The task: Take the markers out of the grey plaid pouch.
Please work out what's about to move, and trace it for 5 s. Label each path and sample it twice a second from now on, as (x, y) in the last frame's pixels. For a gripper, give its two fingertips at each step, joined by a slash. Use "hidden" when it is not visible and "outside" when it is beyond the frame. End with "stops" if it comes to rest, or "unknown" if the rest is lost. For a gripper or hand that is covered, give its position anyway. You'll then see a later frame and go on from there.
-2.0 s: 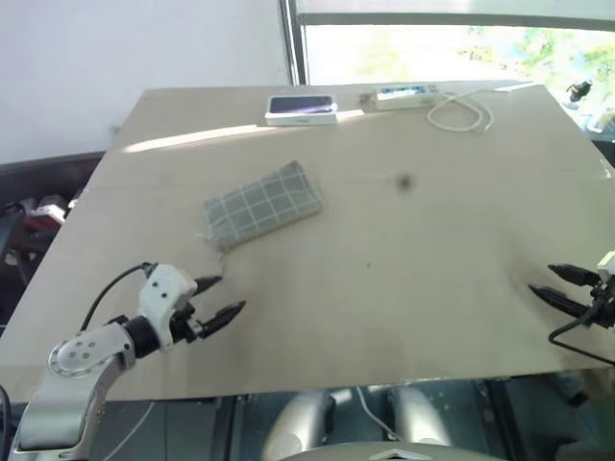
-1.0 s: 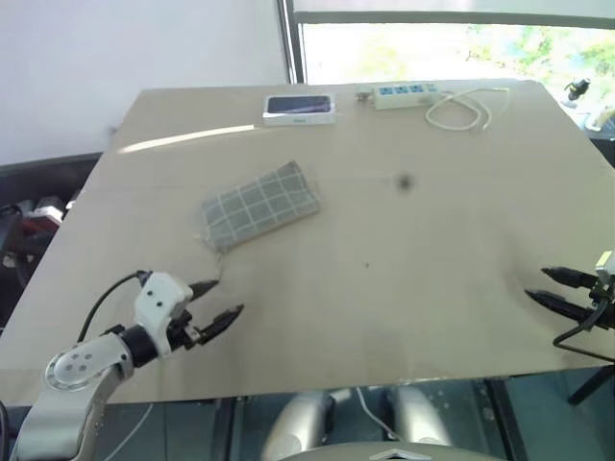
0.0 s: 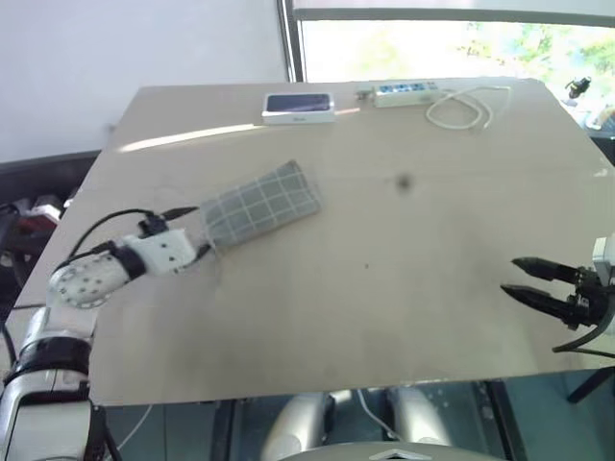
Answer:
grey plaid pouch: (261, 206) (265, 204) (270, 201) (277, 195) (316, 194) (368, 201) (390, 208) (396, 211) (403, 213) (410, 225) (414, 230)
left gripper: (199, 207)/(215, 241) (220, 206)/(231, 237) (228, 204)/(236, 233) (241, 208)/(243, 224) (283, 206)/(280, 212) (335, 209)/(332, 215) (355, 213)/(353, 220) (355, 212)/(352, 218) (355, 211)/(352, 217) (355, 206)/(357, 211) (359, 211)/(361, 216)
right gripper: (511, 260)/(500, 286) (517, 261)/(504, 285) (523, 259)/(508, 283) (529, 261)/(513, 285) (505, 248)/(488, 272) (408, 235)/(390, 258) (391, 239)/(375, 257) (443, 236)/(436, 247) (496, 233)/(497, 238) (485, 206)/(463, 220) (428, 220)/(426, 226)

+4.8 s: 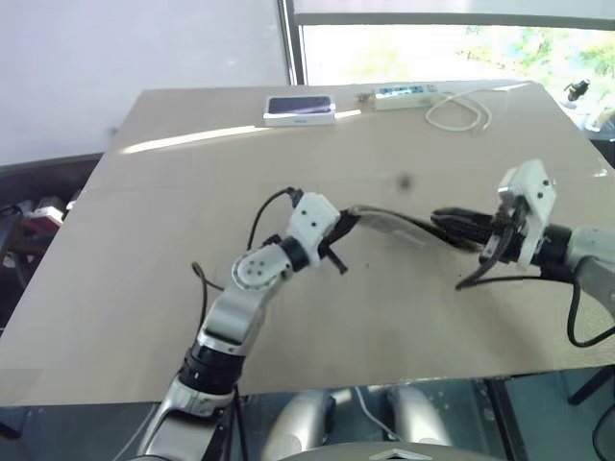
grey plaid pouch: (413, 229) (415, 231) (416, 232) (413, 236) (410, 240) (407, 234) (414, 238) (414, 244) (414, 245) (415, 240) (417, 237)
black marker with red cap: hidden hidden hidden hidden hidden hidden (418, 253) (420, 256) (423, 256) (435, 221) (508, 225)
left gripper: (358, 209)/(360, 214) (360, 214)/(362, 219) (362, 215)/(364, 220) (369, 231)/(370, 237) (375, 248)/(376, 254) (370, 241)/(372, 246) (368, 235)/(370, 241) (367, 237)/(369, 243) stops
right gripper: (433, 211)/(430, 218) (420, 232)/(418, 238) (406, 224)/(404, 229) (403, 230)/(398, 239) (400, 236)/(393, 249) (399, 226)/(393, 238) (401, 235)/(396, 243) (405, 244)/(400, 250) (410, 248)/(407, 253) (423, 218)/(417, 235) (497, 230)/(491, 239)

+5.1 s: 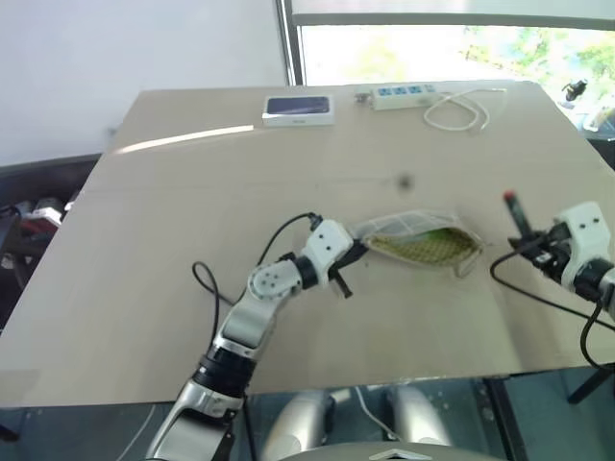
grey plaid pouch: (417, 237) (419, 237) (417, 232) (412, 229) (407, 228) (405, 226) (409, 231) (413, 234) (415, 232) (415, 230) (411, 230)
black marker with red cap: (525, 229) (508, 257) (508, 257) hidden hidden hidden hidden hidden hidden (508, 257) (508, 257)
right gripper: (514, 236)/(509, 241) (504, 199)/(468, 224) (422, 246)/(418, 252) (397, 236)/(393, 244) (393, 229)/(388, 242) (390, 219)/(386, 233) (397, 225)/(394, 234) (406, 239)/(403, 246) (406, 234)/(403, 242) (407, 227)/(402, 242) (405, 221)/(398, 247)

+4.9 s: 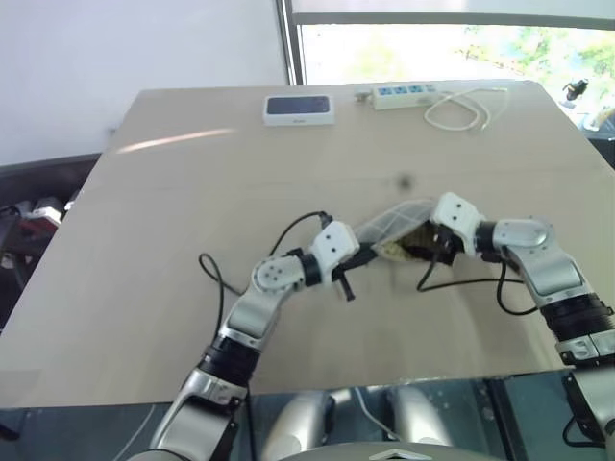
left gripper: (376, 246)/(378, 252) (373, 242)/(375, 248) (373, 240)/(374, 247) (374, 241)/(375, 247) (375, 242)/(376, 248) (376, 242)/(377, 248) (377, 241)/(378, 247) (377, 241)/(378, 247) (375, 240)/(376, 245) (372, 235)/(374, 240) (369, 229)/(371, 235)
right gripper: (406, 220)/(400, 246) (400, 222)/(394, 251) (394, 220)/(389, 249) (396, 219)/(392, 243) (398, 218)/(394, 237) (400, 219)/(396, 233) (400, 222)/(396, 235) (402, 224)/(398, 233) (403, 228)/(399, 236) (404, 228)/(399, 237) (406, 217)/(402, 227)

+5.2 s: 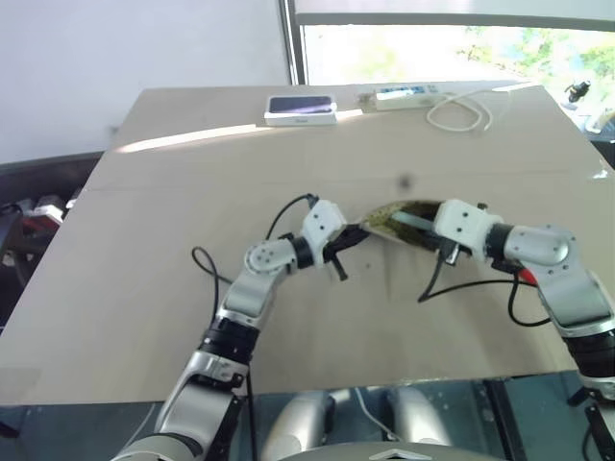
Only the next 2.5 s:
grey plaid pouch: (421, 225) (394, 210) (322, 199) (293, 204) (280, 207) (280, 207)
green highlighter: (430, 226) (428, 211) (510, 215) (513, 231) stops
left gripper: (368, 227)/(370, 232) (342, 220)/(345, 226) (281, 216)/(283, 221) (256, 233)/(261, 239) (231, 263)/(251, 287) (225, 293)/(252, 327)
right gripper: (407, 209)/(404, 221) (420, 202)/(417, 216) (505, 217)/(500, 225) (530, 195)/(498, 226) (518, 251)/(487, 281) (516, 289)/(493, 324)

